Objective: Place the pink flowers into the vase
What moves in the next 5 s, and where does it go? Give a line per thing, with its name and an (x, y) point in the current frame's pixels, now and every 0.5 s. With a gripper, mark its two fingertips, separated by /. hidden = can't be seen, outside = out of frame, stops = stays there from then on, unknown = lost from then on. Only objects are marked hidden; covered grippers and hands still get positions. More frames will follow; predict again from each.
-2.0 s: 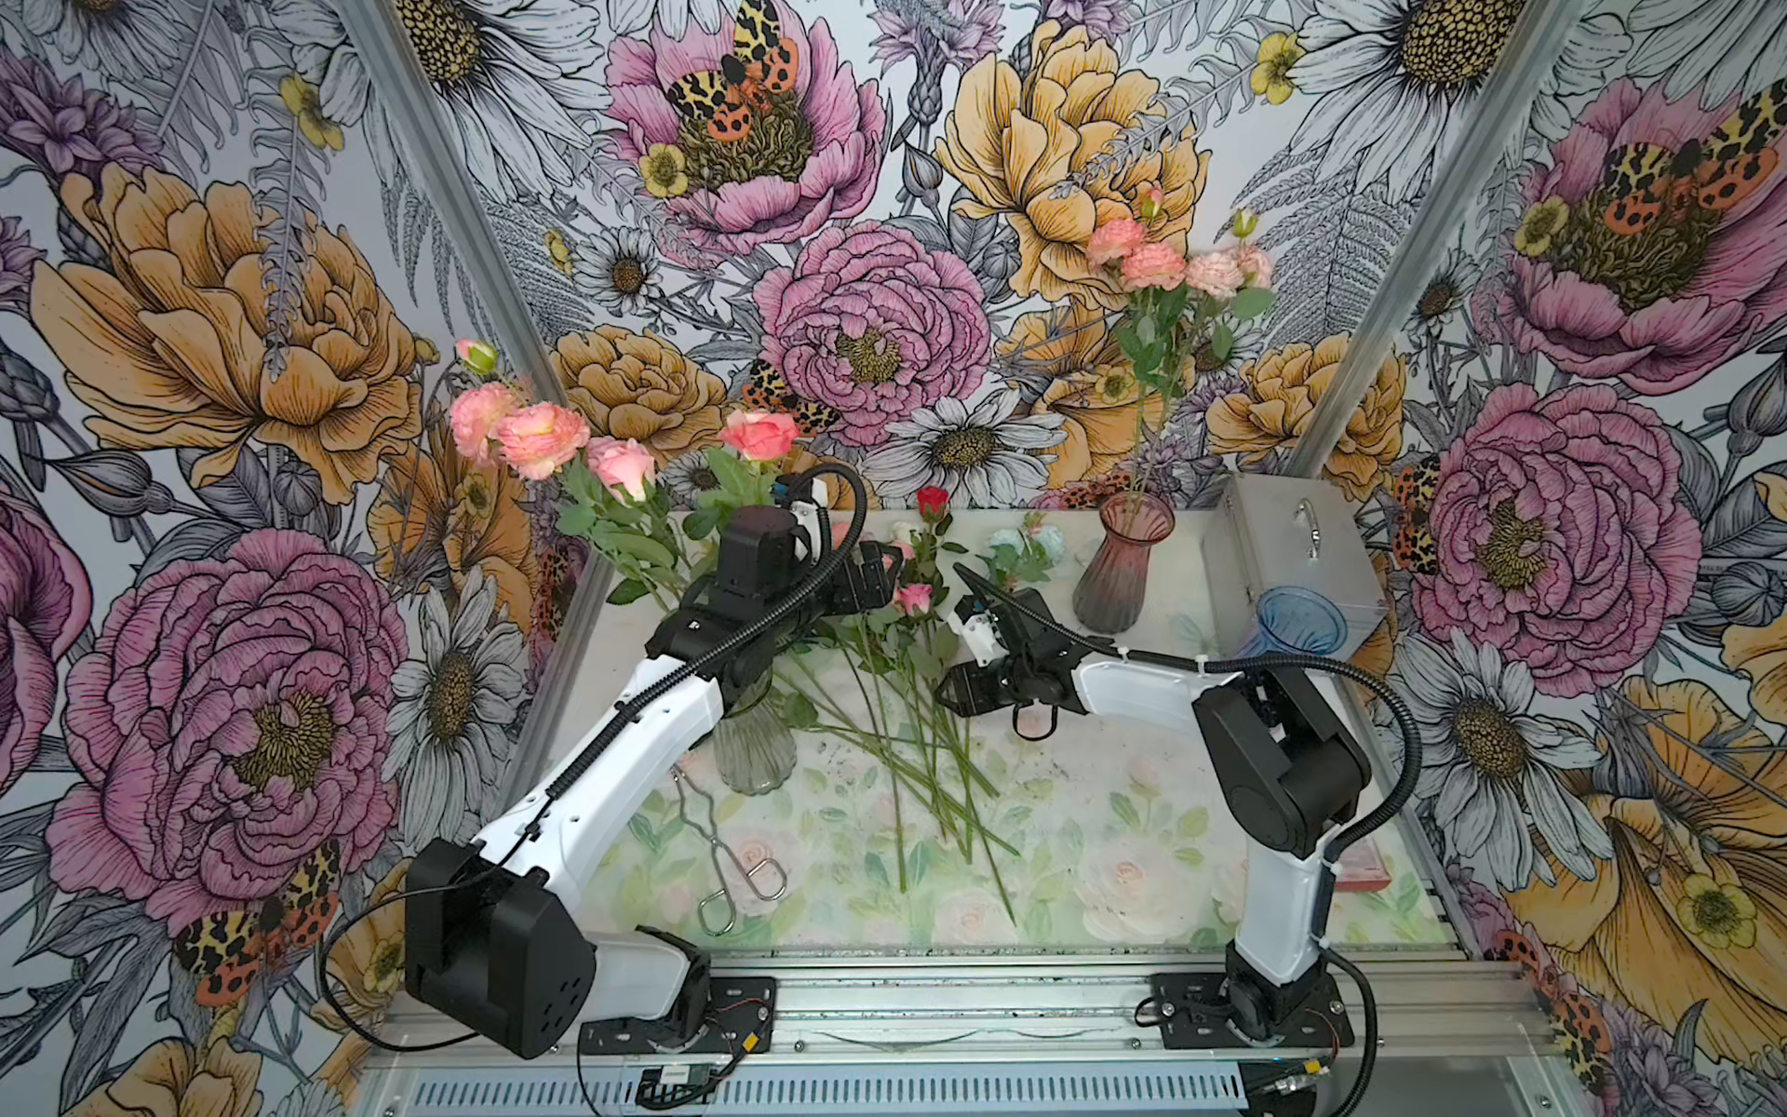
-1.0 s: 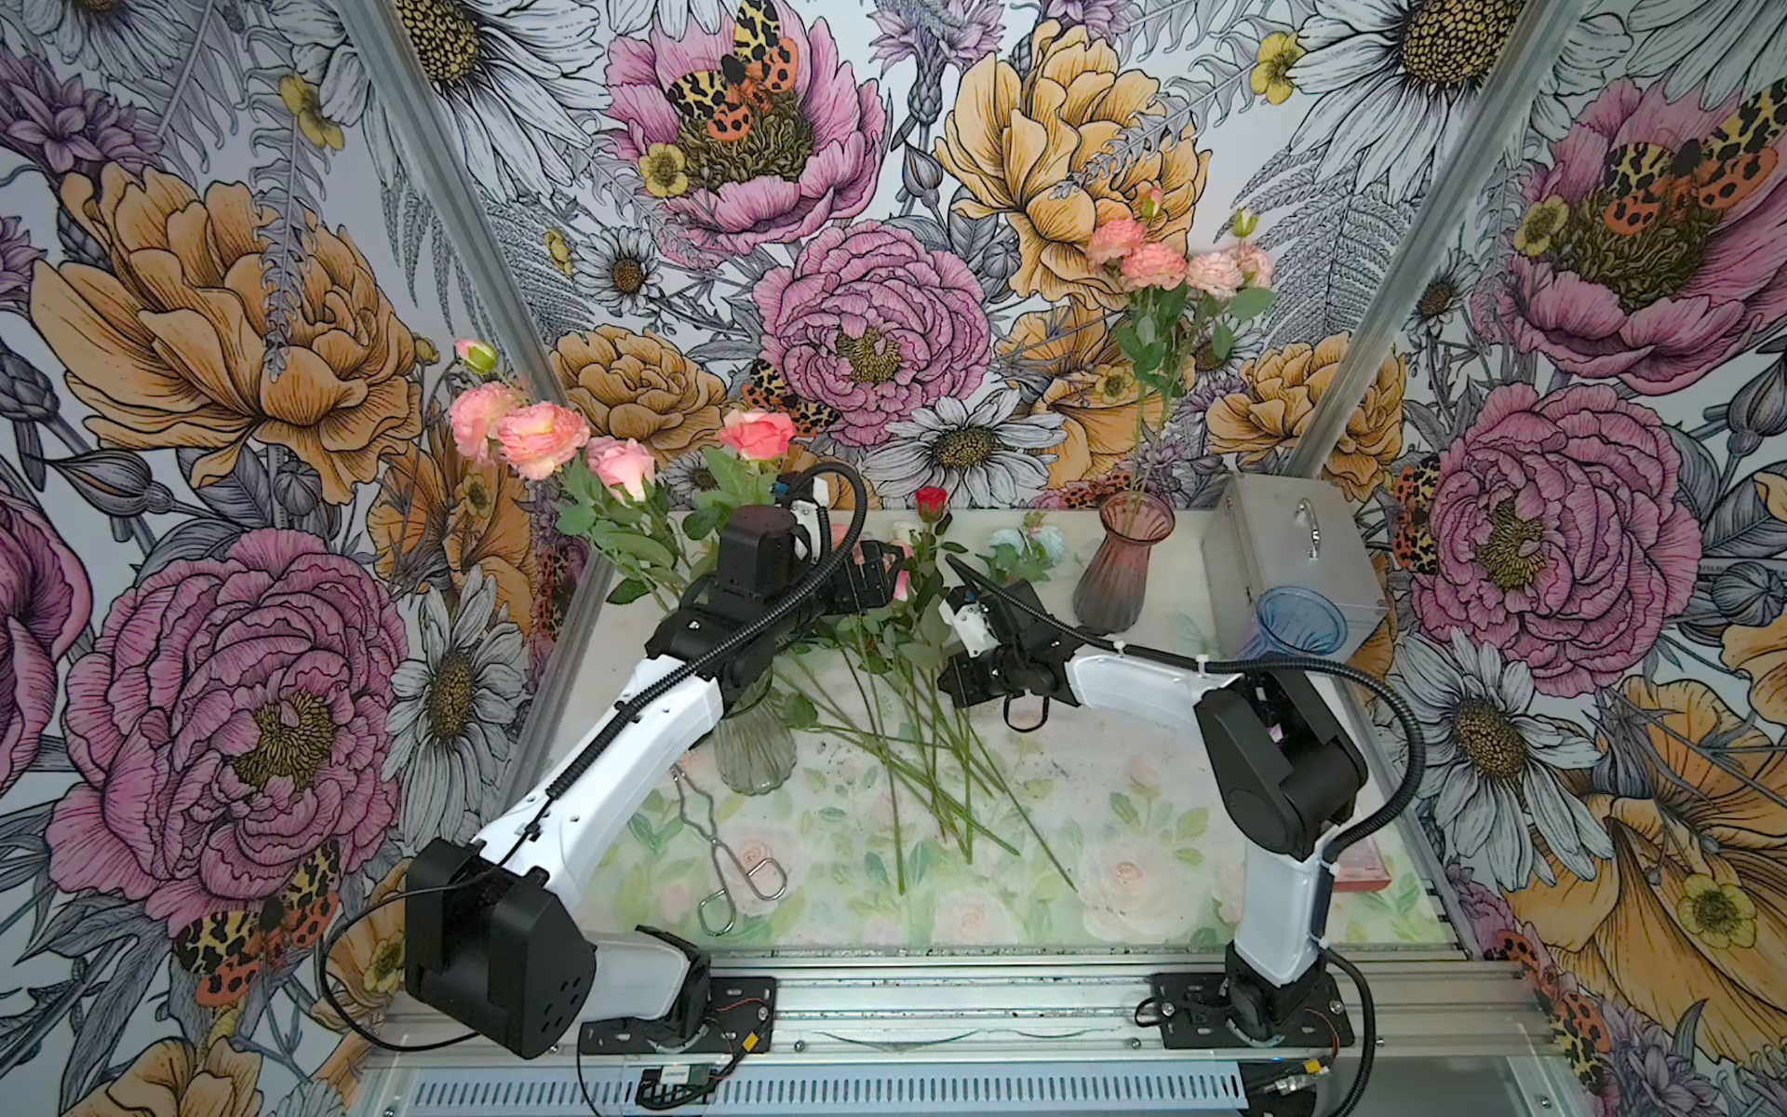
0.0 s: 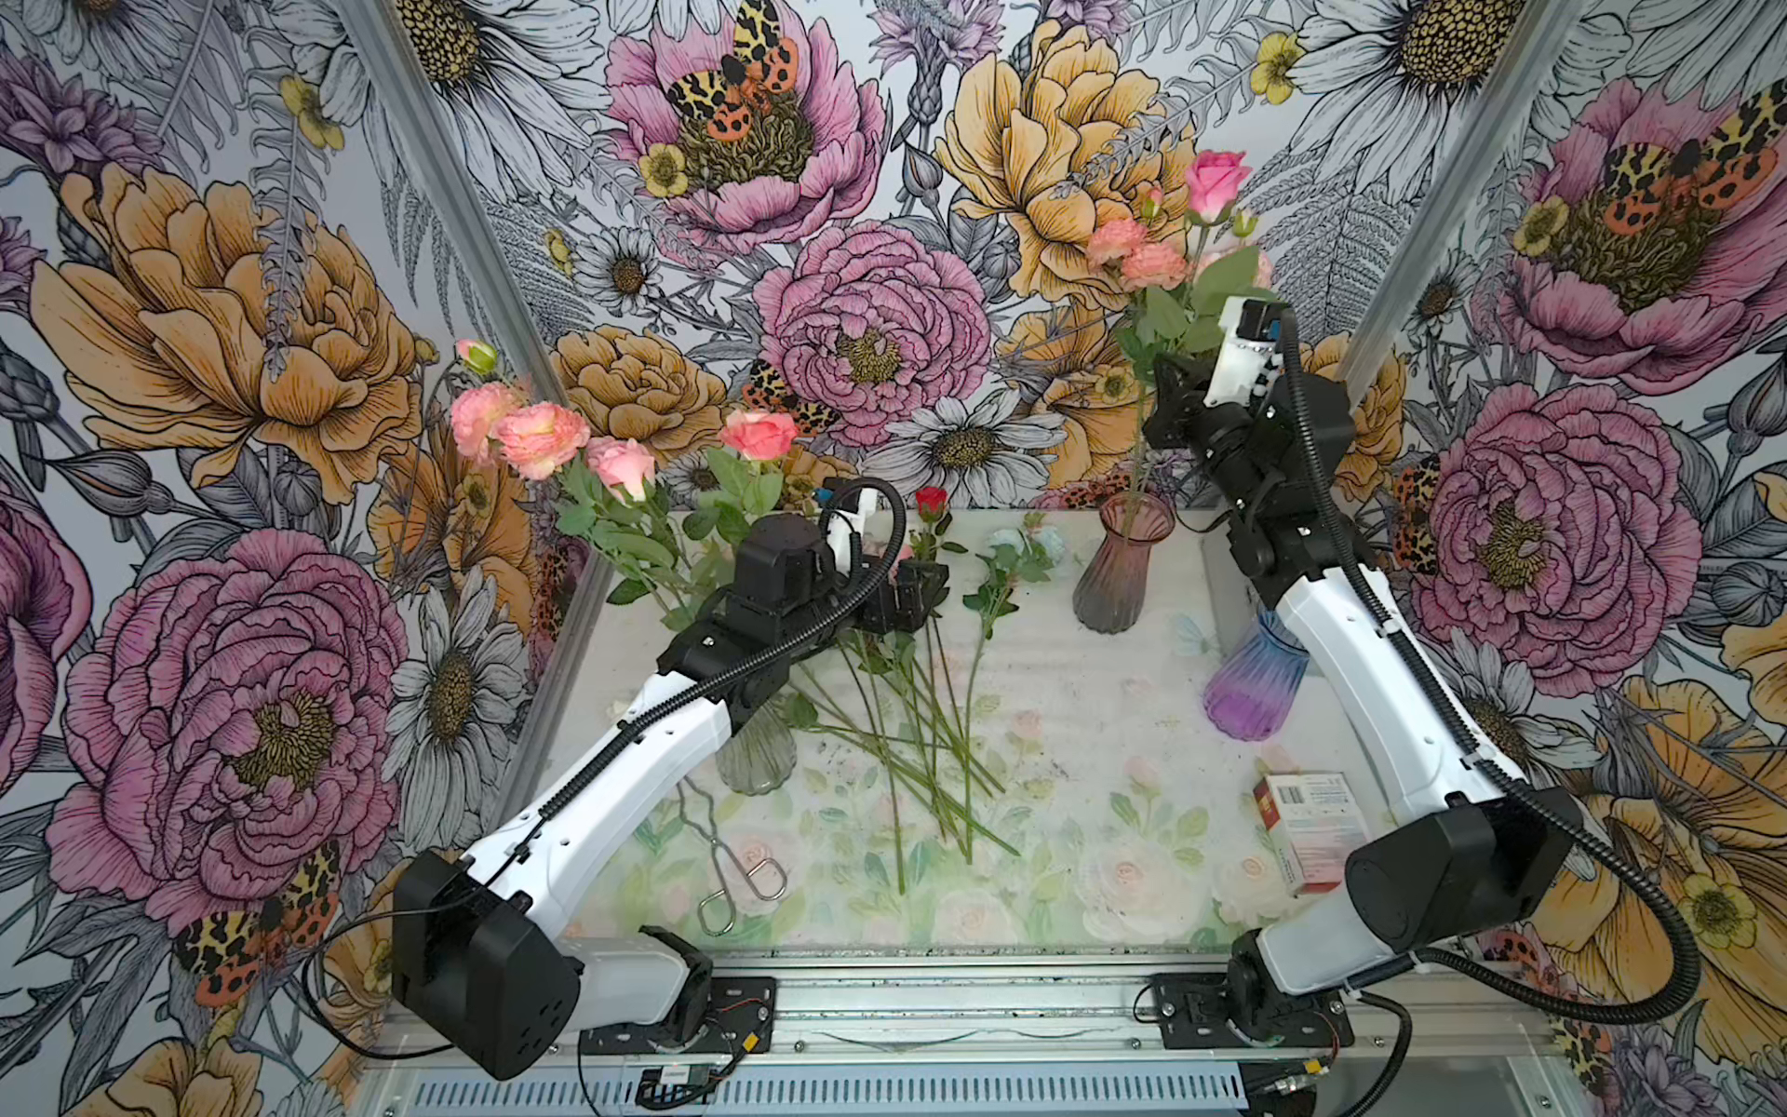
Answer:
single bright pink rose: (1189, 330) (1251, 283) (1282, 290) (1242, 360) (1209, 420) (1198, 441) (1188, 439) stops
robot's left gripper: (882, 562)/(945, 573) (889, 568)/(952, 579) (898, 576)/(958, 588) (902, 576)/(962, 589) (905, 577)/(965, 591) (907, 578)/(967, 592) (911, 580)/(971, 595) (901, 614)/(965, 617) (874, 698)/(936, 687) (860, 713)/(905, 704) (860, 705)/(892, 698)
robot's right gripper: (1161, 356)/(1163, 356) (1212, 312)/(1216, 312) (1271, 281)/(1274, 282) (1215, 381)/(1218, 381) (1191, 436)/(1194, 437) (1177, 450)/(1193, 453) (1165, 452)/(1210, 463) (1177, 449)/(1245, 467) (1149, 521)/(1218, 529) (1128, 534)/(1193, 541) (1125, 537)/(1187, 546)

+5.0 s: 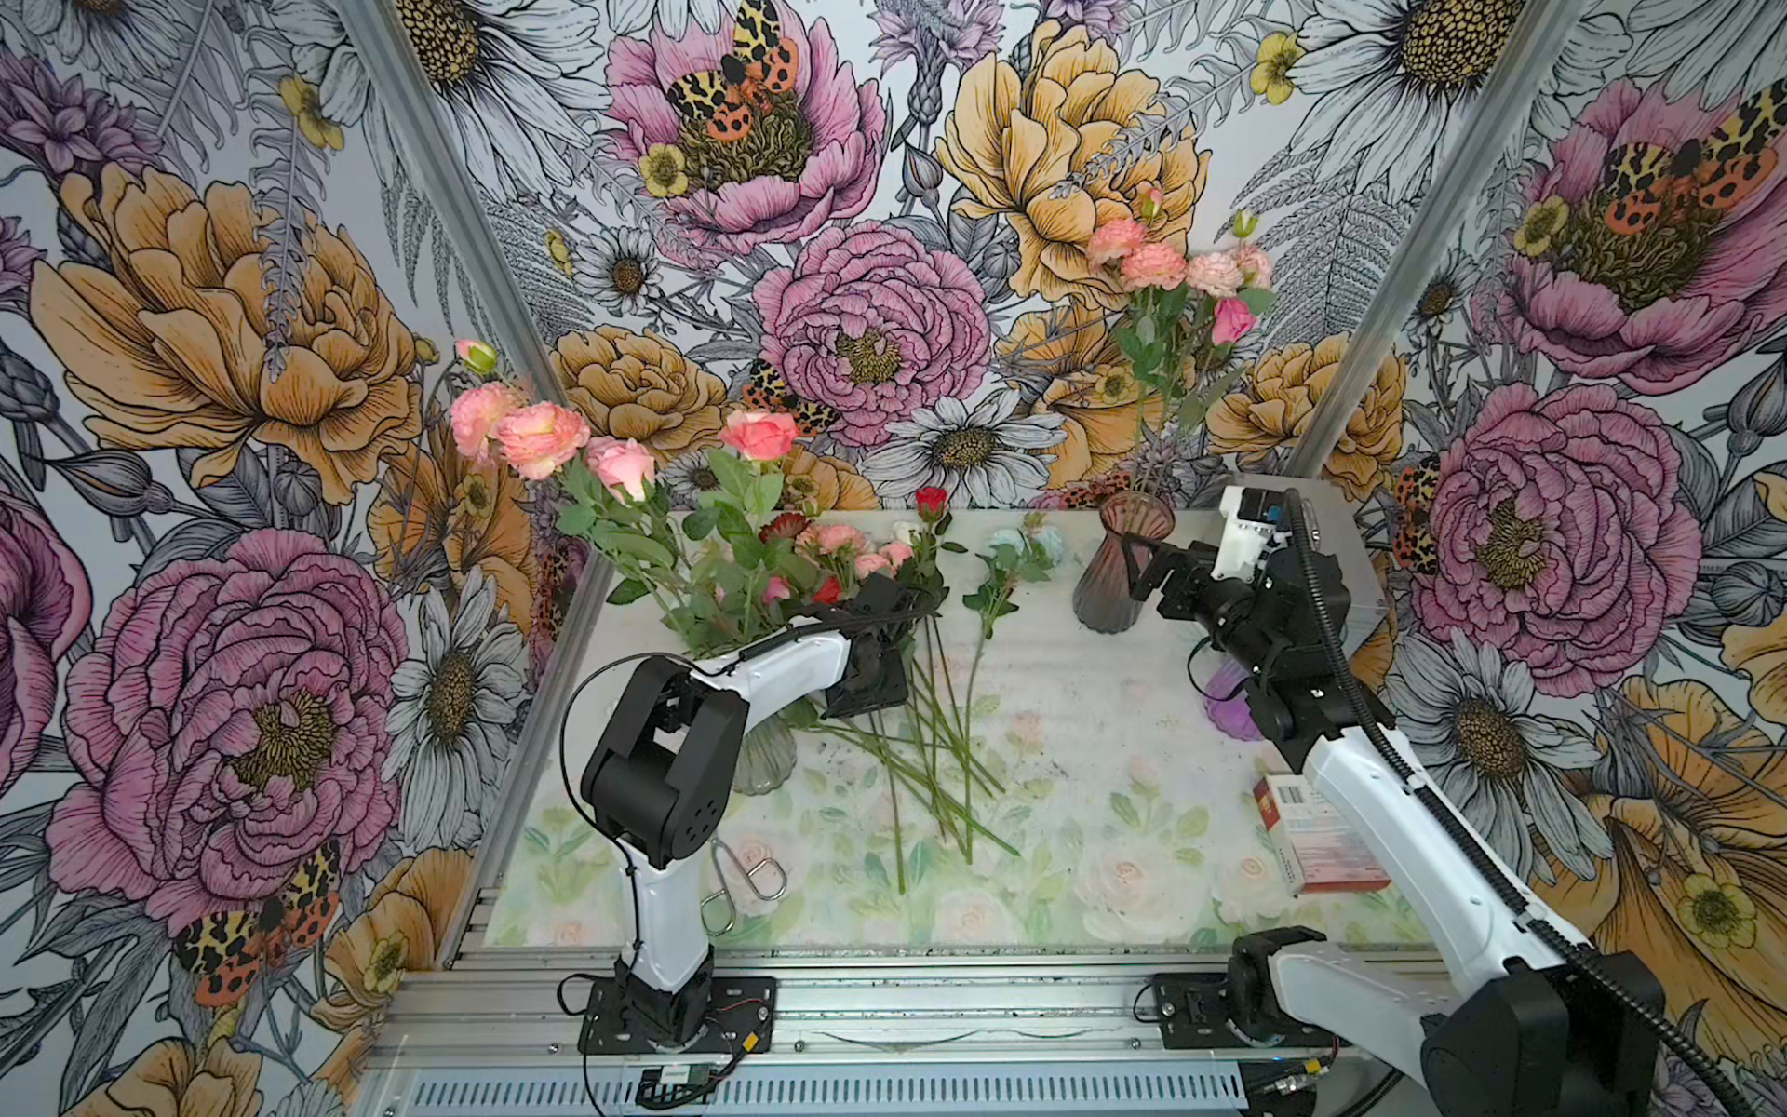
long coral-pink flower spray: (863, 690) (863, 690) (863, 690) (865, 679) (879, 499) (912, 419) (949, 405) (974, 408) (977, 408) (1014, 416) (1141, 302)
robot's left gripper: (860, 705)/(892, 698) (864, 685)/(884, 680) (863, 666)/(875, 663) (876, 653)/(879, 652) (910, 529)/(914, 528) (947, 446)/(950, 445) (997, 456)/(1000, 456) (1011, 462)/(1015, 462) (1015, 464)/(1019, 464) (969, 450)/(1020, 449) (934, 454)/(1005, 459)
robot's right gripper: (1125, 537)/(1187, 546) (1118, 539)/(1178, 548) (1116, 546)/(1176, 556) (1115, 551)/(1174, 560) (1072, 582)/(1123, 581) (1023, 571)/(1053, 555) (1000, 550)/(1021, 535) (998, 526)/(1011, 519) (1002, 514)/(1004, 512) (1026, 508)/(1029, 507) (1114, 427)/(1117, 426)

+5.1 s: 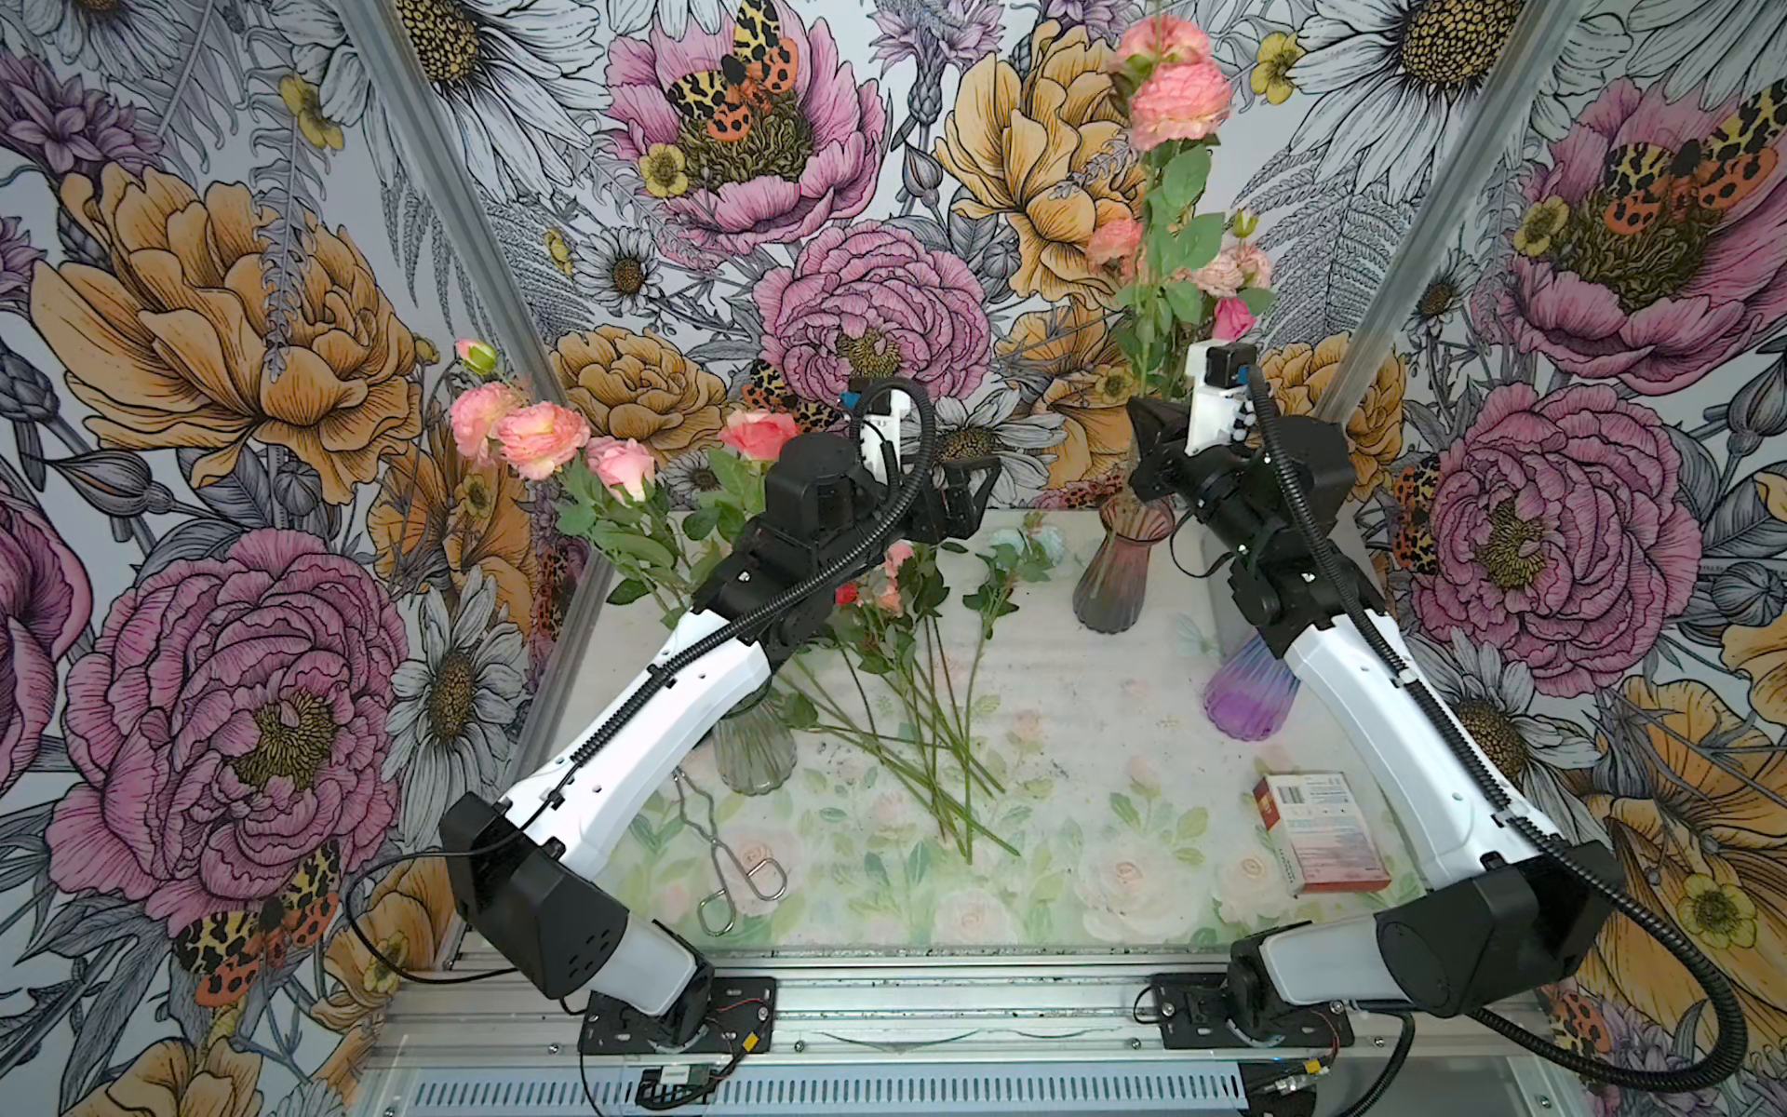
long coral-pink flower spray: (1167, 279) (1181, 300) (1195, 320) (1209, 341) (1192, 378) stops
robot's left gripper: (926, 459)/(996, 464) (921, 509)/(983, 522) (929, 518)/(989, 534) (929, 524)/(994, 541) (918, 523)/(985, 533) (925, 531)/(990, 541) (929, 533)/(994, 543) (930, 533)/(995, 544) (905, 556)/(972, 560) (914, 632)/(977, 619) (879, 676)/(930, 651)
robot's right gripper: (1135, 399)/(1138, 399) (1201, 343)/(1205, 343) (1200, 383)/(1203, 383) (1172, 452)/(1175, 452) (1156, 479)/(1159, 480) (1155, 482)/(1158, 483) (1148, 490)/(1160, 491) (1137, 480)/(1178, 484) (1136, 468)/(1209, 474) (1160, 492)/(1239, 496) (1119, 535)/(1188, 526)

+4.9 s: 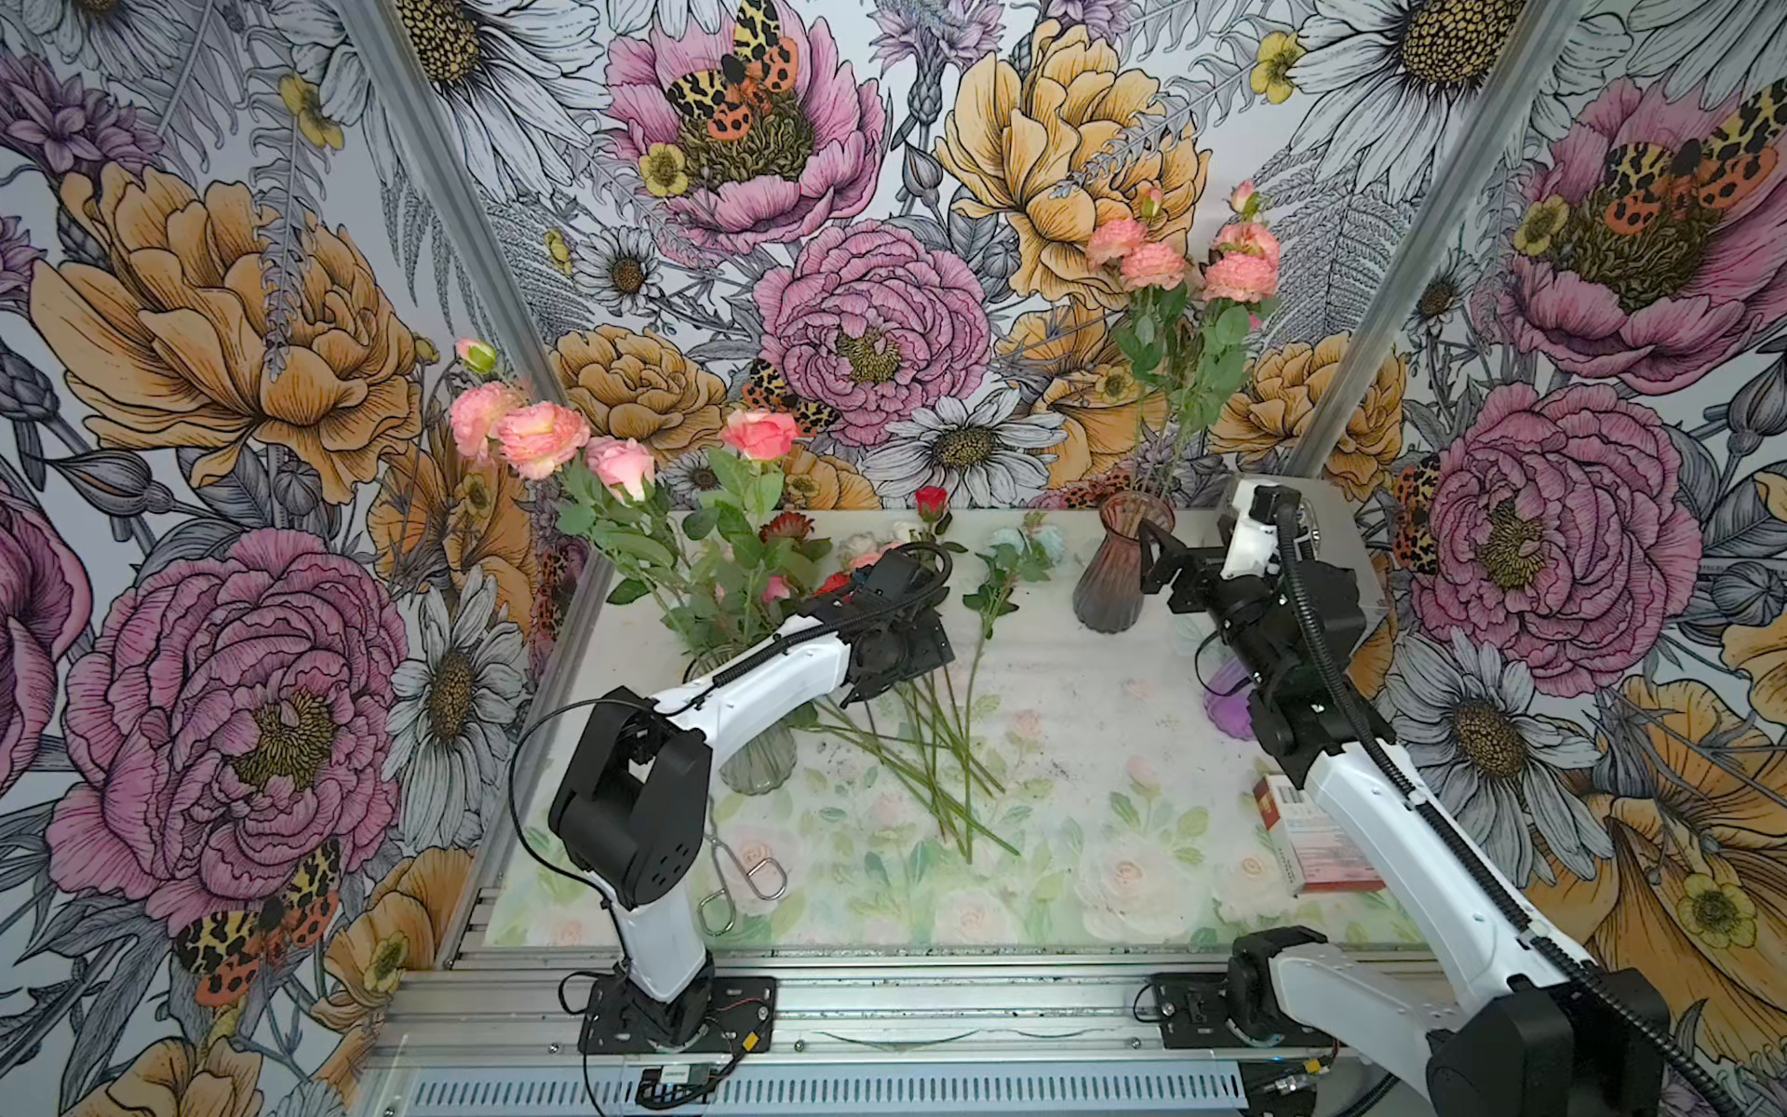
short coral-pink flower spray: (896, 676) (896, 676) (896, 676) (896, 676) (896, 676) (894, 676) (893, 658) (889, 584) (910, 538) (931, 527) (943, 524)
robot's left gripper: (886, 675)/(940, 650) (870, 689)/(916, 667) (869, 690)/(907, 673) (881, 673)/(905, 664) (884, 673)/(902, 667) (895, 666)/(901, 664) (898, 650)/(902, 649) (888, 556)/(891, 554) (921, 525)/(924, 524) (956, 525)/(959, 524) (964, 521)/(967, 520)
robot's right gripper: (1141, 523)/(1215, 521) (1041, 599)/(1095, 569) (1010, 642)/(1062, 609) (1003, 646)/(1056, 613) (1003, 645)/(1057, 613) (1002, 646)/(1055, 614) (1001, 647)/(1055, 615) (993, 653)/(1040, 623) (973, 627)/(1009, 602) (961, 589)/(990, 571) (960, 568)/(980, 556)

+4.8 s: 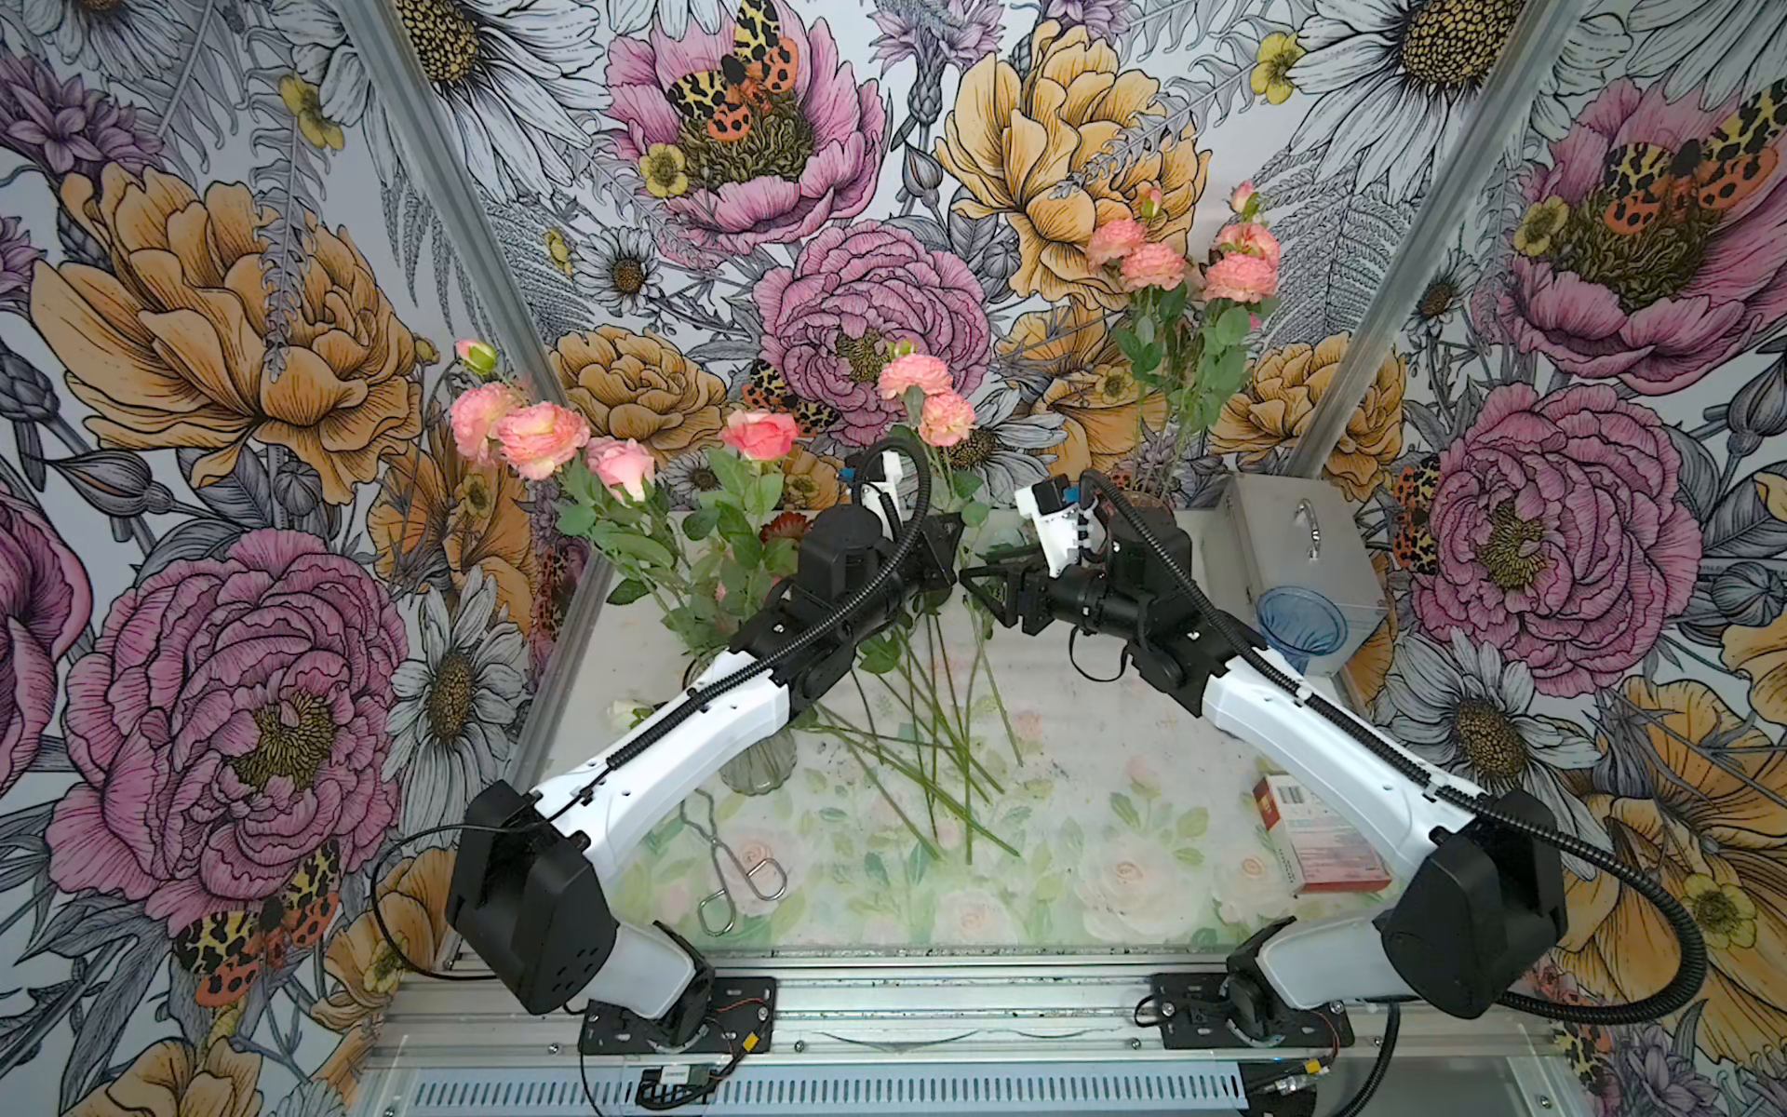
short coral-pink flower spray: (941, 525) (945, 523) (947, 519) (1040, 460) (1137, 386) (1197, 299) (1227, 246) (1209, 290) (1190, 332) (1178, 361) (1173, 376)
robot's left gripper: (960, 521)/(963, 520) (965, 522)/(968, 521) (965, 522)/(972, 520) (949, 531)/(995, 524) (967, 506)/(1033, 514) (984, 521)/(1050, 543) (989, 535)/(1054, 561) stops
robot's right gripper: (961, 575)/(986, 559) (959, 565)/(972, 557) (966, 559)/(969, 557) (1015, 539)/(1019, 538) (1118, 450)/(1122, 449) (1165, 381)/(1171, 381) (1188, 337)/(1194, 337) (1177, 364)/(1182, 363) (1167, 388)/(1172, 388) (1152, 422)/(1157, 422) (1146, 429)/(1151, 429)

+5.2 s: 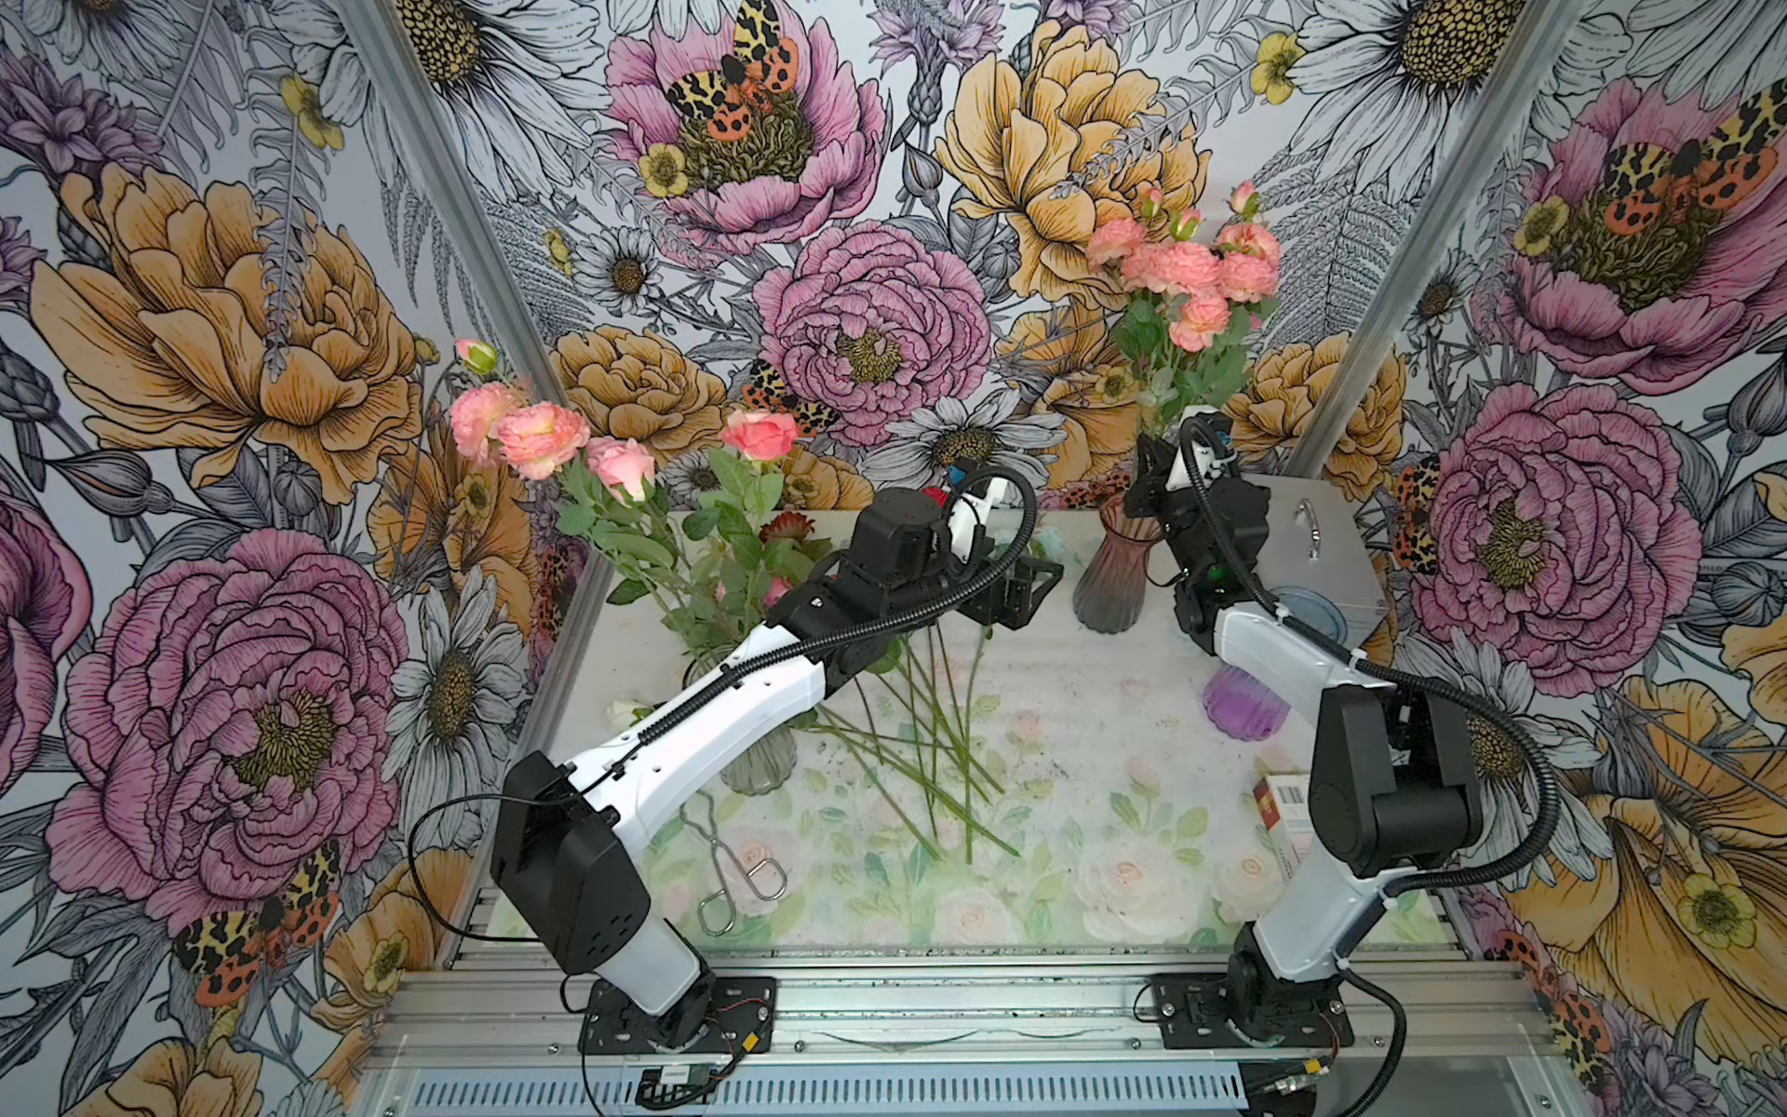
short coral-pink flower spray: (1170, 383) (1162, 410) (1146, 434) (1132, 452) stops
robot's left gripper: (997, 545)/(1061, 573) (996, 550)/(1060, 577) (995, 551)/(1059, 578) (991, 556)/(1055, 582) (960, 573)/(1031, 587) (910, 646)/(974, 635) (895, 668)/(949, 652) (894, 667)/(931, 657) (902, 662)/(925, 656) stops
robot's right gripper: (1144, 436)/(1148, 436) (1138, 462)/(1142, 462) (1126, 465)/(1154, 465) (1119, 458)/(1184, 457) (1137, 473)/(1207, 472) (1099, 552)/(1166, 543) (1086, 569)/(1152, 556) (1082, 572)/(1148, 559) (1044, 597)/(1106, 578) (1033, 608)/(1093, 589) (1033, 607)/(1094, 588)

